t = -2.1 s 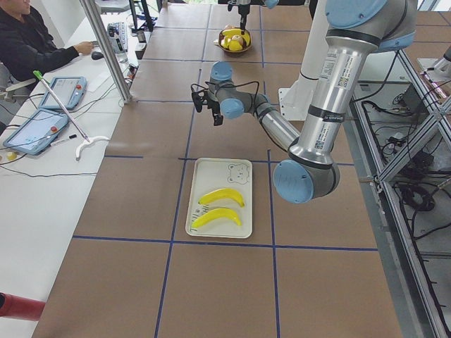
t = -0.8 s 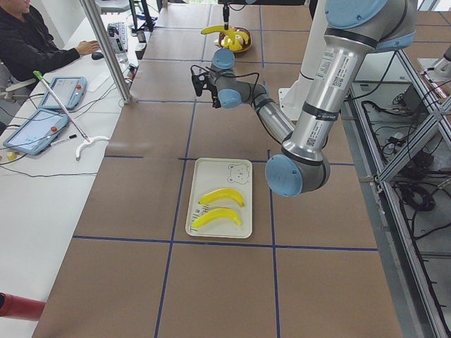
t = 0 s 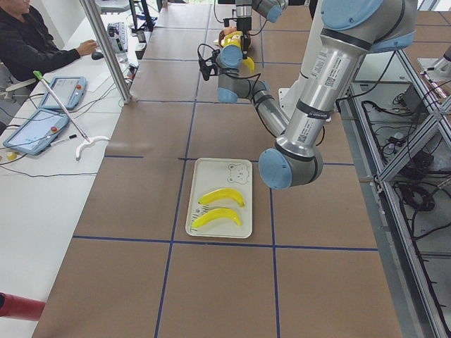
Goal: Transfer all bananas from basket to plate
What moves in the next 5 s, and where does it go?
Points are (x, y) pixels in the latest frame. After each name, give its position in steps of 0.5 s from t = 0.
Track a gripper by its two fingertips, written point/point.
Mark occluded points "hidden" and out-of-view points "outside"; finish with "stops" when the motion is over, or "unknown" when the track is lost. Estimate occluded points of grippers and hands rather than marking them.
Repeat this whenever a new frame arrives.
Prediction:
yellow banana: (240, 62) (241, 64) (242, 66) (242, 66) (242, 66) (239, 70) (233, 79) (226, 123) (224, 151) (223, 171) (222, 183)
robot's left gripper: (220, 80)/(215, 61) (230, 74)/(226, 56) (234, 73)/(229, 55) (234, 72)/(229, 56) (233, 69)/(230, 60) (232, 68)/(230, 62) (225, 81)/(223, 76) (217, 126)/(215, 121) (216, 162)/(215, 157) (213, 179)/(212, 174) (213, 185)/(211, 177)
robot's right gripper: (246, 60)/(245, 59) (249, 64)/(248, 63) (249, 64)/(248, 63) (250, 64)/(248, 63) (250, 64)/(248, 63) (250, 62)/(248, 61) (248, 58)/(246, 57) (242, 54)/(240, 53) (238, 52)/(236, 50) stops

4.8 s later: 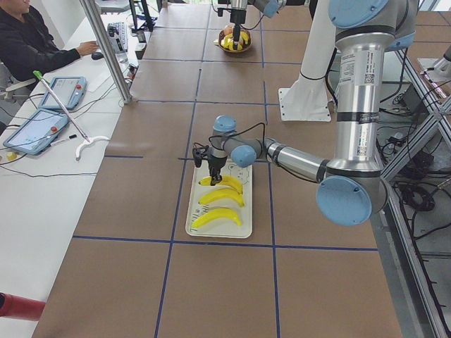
yellow banana: (237, 36) (237, 36) (237, 36) (237, 36) (237, 36) (237, 36) (237, 36) (236, 35) (235, 32) (234, 29) (228, 24)
robot's left gripper: (213, 185)/(211, 180) (213, 176)/(210, 161) (214, 141)/(209, 125) (216, 118)/(209, 103) (216, 112)/(210, 97) stops
robot's right gripper: (236, 51)/(235, 49) (235, 48)/(235, 46) (238, 37)/(239, 34) (245, 27)/(245, 22) (243, 28)/(245, 25) (244, 32)/(247, 28) (245, 36)/(248, 31) (245, 37)/(248, 33) (244, 38)/(246, 35) (243, 32)/(244, 30) (238, 20)/(239, 19)

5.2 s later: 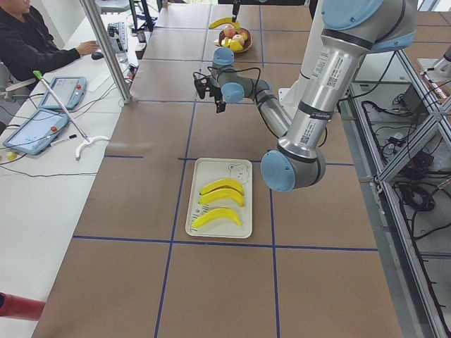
yellow banana: (225, 23) (224, 49) (226, 63) (229, 70) (233, 75) (233, 75) (227, 87) (220, 100) (220, 126) (219, 152) (218, 166)
robot's left gripper: (218, 112)/(212, 98) (217, 104)/(211, 89) (218, 92)/(211, 76) (222, 84)/(215, 68) (227, 83)/(220, 67) (225, 79)/(223, 73) (224, 80)/(222, 74) (214, 103)/(213, 97) (212, 141)/(210, 136) (213, 163)/(211, 158) (212, 173)/(209, 165)
robot's right gripper: (234, 23)/(235, 22) (231, 47)/(231, 47) (239, 66)/(238, 65) (243, 73)/(243, 72) (244, 74)/(243, 74) (243, 74)/(243, 74) (244, 71)/(243, 70) (241, 65)/(240, 64) (237, 63)/(236, 62) stops

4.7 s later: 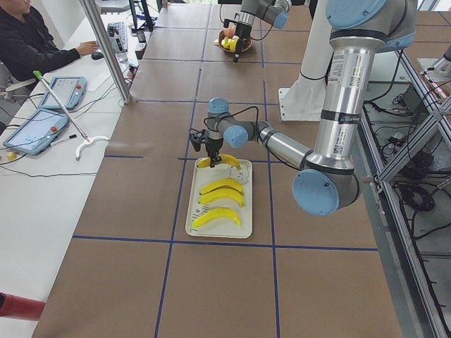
yellow banana: (219, 161) (218, 169) stops
robot's left gripper: (213, 167)/(210, 162) (213, 174)/(209, 162) (205, 167)/(202, 151) (189, 181)/(192, 163) (184, 213)/(190, 191) (201, 252)/(205, 226) (207, 273)/(210, 246) (206, 267)/(209, 240) (202, 241)/(206, 215) (208, 249)/(213, 222) (210, 253)/(214, 226)
robot's right gripper: (236, 63)/(235, 62) (234, 62)/(234, 61) (222, 50)/(222, 46) (213, 24)/(211, 17) outside outside (229, 0)/outside stops

